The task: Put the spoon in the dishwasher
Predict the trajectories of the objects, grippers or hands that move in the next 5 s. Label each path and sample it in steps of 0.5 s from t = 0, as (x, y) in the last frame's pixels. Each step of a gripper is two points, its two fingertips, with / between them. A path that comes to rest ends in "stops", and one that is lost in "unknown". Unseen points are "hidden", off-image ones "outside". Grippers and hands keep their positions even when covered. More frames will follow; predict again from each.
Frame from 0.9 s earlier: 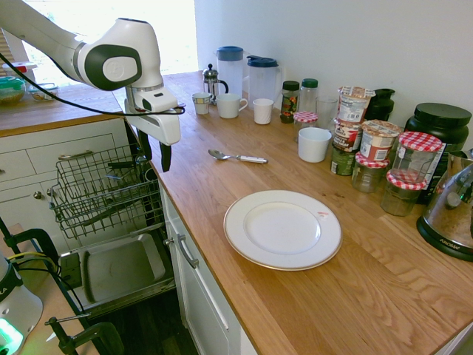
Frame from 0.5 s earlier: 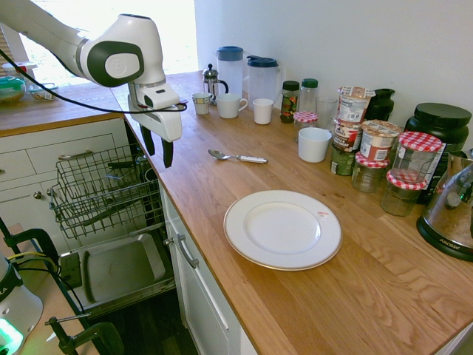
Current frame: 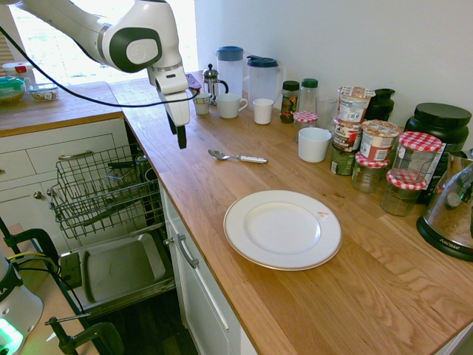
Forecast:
metal spoon with white handle: (237, 157) (237, 157) (237, 157) (237, 157) (237, 157) (237, 157) (237, 157) (237, 157) (205, 133) (157, 123) (114, 137)
robot gripper: (183, 148)/(174, 134) (203, 154)/(206, 139) (224, 156)/(230, 143) (230, 160)/(236, 148) (230, 164)/(235, 152) (232, 163)/(237, 154) (235, 161)/(237, 156) (234, 160)/(236, 157) (203, 137)/(204, 134) (156, 127)/(157, 124) (113, 140)/(115, 137)

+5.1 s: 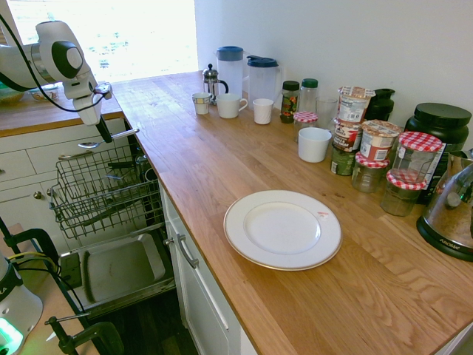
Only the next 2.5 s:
metal spoon with white handle: (109, 139) (102, 158) (105, 179) (109, 198) stops
robot gripper: (108, 142)/(109, 139) (102, 161)/(104, 158) (104, 181)/(106, 178) (106, 200)/(108, 197) (107, 202)/(108, 196) (110, 201)/(109, 190)

